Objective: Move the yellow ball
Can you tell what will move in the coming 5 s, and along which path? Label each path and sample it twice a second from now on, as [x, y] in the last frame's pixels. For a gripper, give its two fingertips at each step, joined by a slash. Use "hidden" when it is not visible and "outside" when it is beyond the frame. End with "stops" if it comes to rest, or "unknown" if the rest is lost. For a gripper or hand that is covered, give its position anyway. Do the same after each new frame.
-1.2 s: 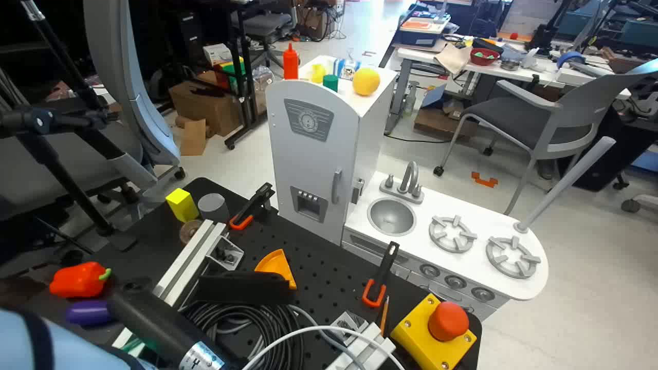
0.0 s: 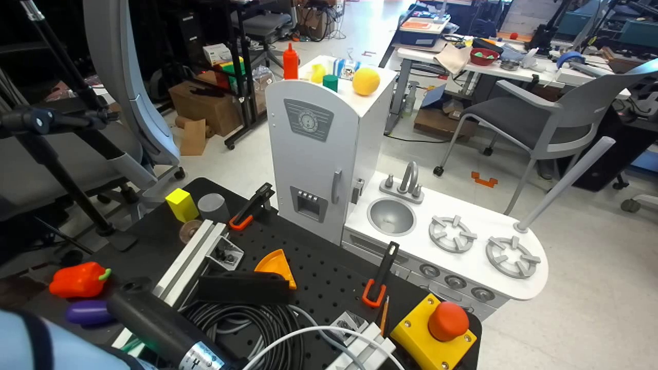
yellow ball: [366, 81] [366, 81] [366, 81] [366, 81] [366, 81] [366, 81] [366, 81] [366, 82] [370, 75] [378, 62] [379, 57]
gripper: outside [363, 1]/outside [370, 36]/[333, 13] [371, 60]/[344, 38] [375, 70]/[350, 50] [377, 71]/[353, 54] [375, 82]/[351, 65] [378, 90]/[356, 74] [372, 89]/[361, 81] [380, 68]/[374, 63] [377, 67]/[372, 62]

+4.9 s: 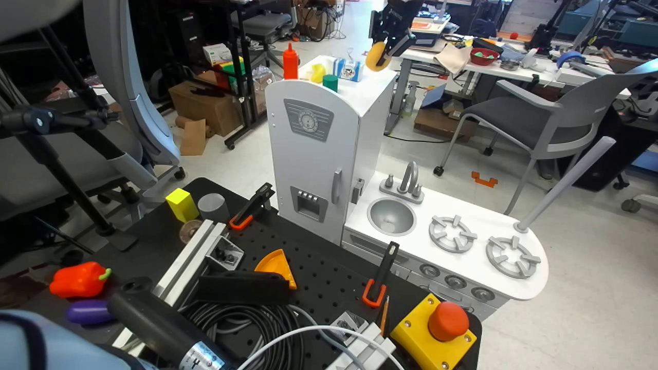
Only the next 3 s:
gripper: [378, 66]/[373, 62] [375, 68]/[370, 64] [376, 71]/[372, 66] [376, 77]/[371, 72] [379, 78]/[369, 67] [389, 66]/[371, 48] [404, 35]/[383, 18]

